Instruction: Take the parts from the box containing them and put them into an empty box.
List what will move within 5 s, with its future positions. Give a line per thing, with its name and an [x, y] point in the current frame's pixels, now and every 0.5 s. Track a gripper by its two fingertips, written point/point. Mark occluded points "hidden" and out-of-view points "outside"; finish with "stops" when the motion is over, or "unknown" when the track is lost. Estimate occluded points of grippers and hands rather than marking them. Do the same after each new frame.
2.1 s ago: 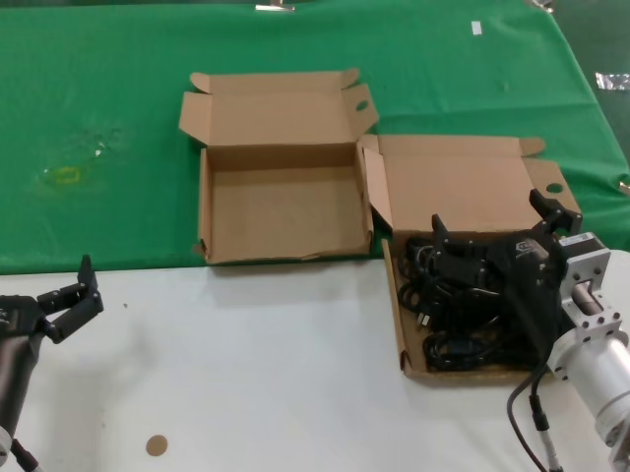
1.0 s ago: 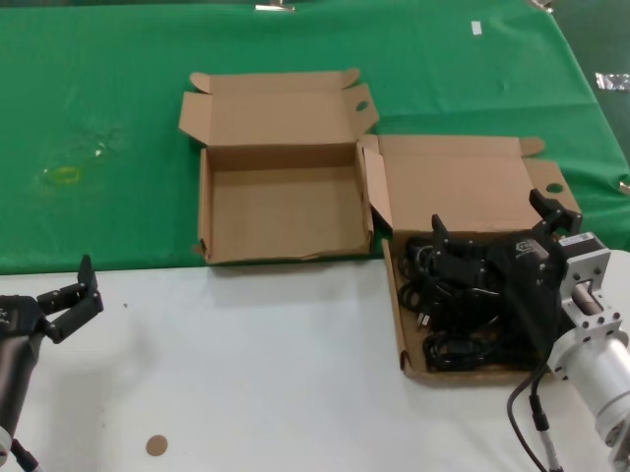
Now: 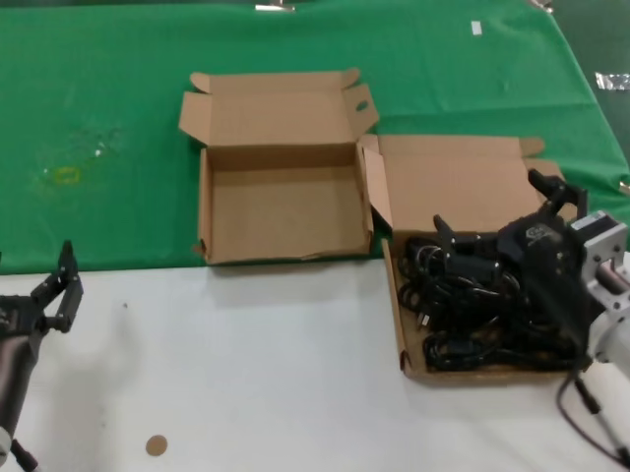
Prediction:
bundled black power cord: [482, 283] [482, 283] [482, 283] [482, 283] [482, 283] [484, 279] [485, 274] [473, 259] [409, 205] [349, 169] [316, 162]
robot's left gripper: [1, 252]/[71, 248] [21, 247]/[54, 244] [31, 245]/[44, 244] stops
robot's right gripper: [442, 221]/[532, 177] [473, 286]/[531, 203] [509, 356]/[527, 258] [491, 334]/[503, 241] [494, 327]/[504, 250] [491, 320]/[497, 268] [490, 306]/[493, 281] [472, 265]/[474, 255] [405, 198]/[407, 189] [337, 168]/[339, 159] [301, 158]/[303, 149]

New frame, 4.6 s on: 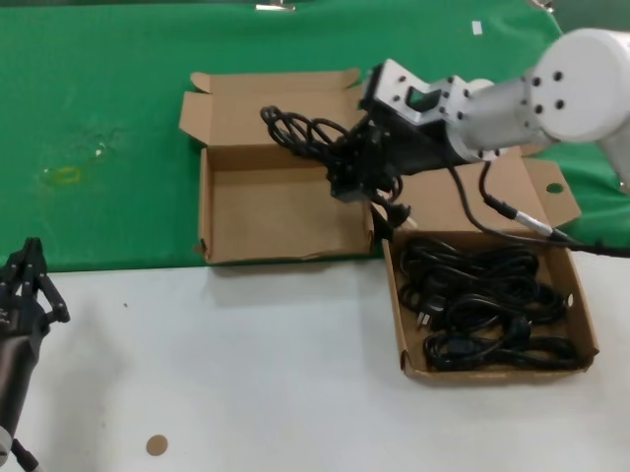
bundled black power cord: [338, 162] [311, 162] [299, 166] [296, 171] [293, 177] [287, 192] [285, 198] stops
robot's left gripper: [34, 244]/[42, 244] [34, 244]/[42, 244] [34, 244]/[42, 244] [34, 244]/[42, 244] [34, 244]/[42, 244] [34, 244]/[42, 244] [34, 244]/[42, 244] [27, 245]/[49, 244] [10, 249]/[63, 246] outside/[78, 251] outside/[88, 255]
robot's right gripper: [328, 163]/[331, 154] [297, 159]/[300, 150] [284, 172]/[286, 164] [286, 181]/[287, 173] [289, 177]/[291, 168] [290, 184]/[294, 156] [286, 184]/[296, 131] [252, 221]/[275, 146] [227, 240]/[272, 167] [251, 236]/[313, 177] [317, 228]/[394, 186]

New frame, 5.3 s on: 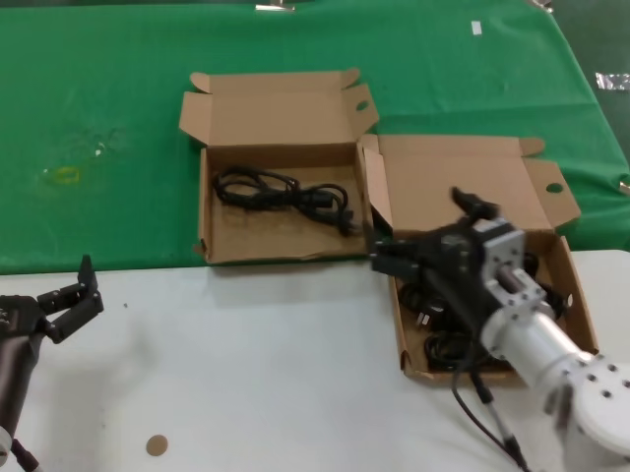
robot's right gripper: [372, 226]/[456, 194] [436, 226]/[529, 203] stops

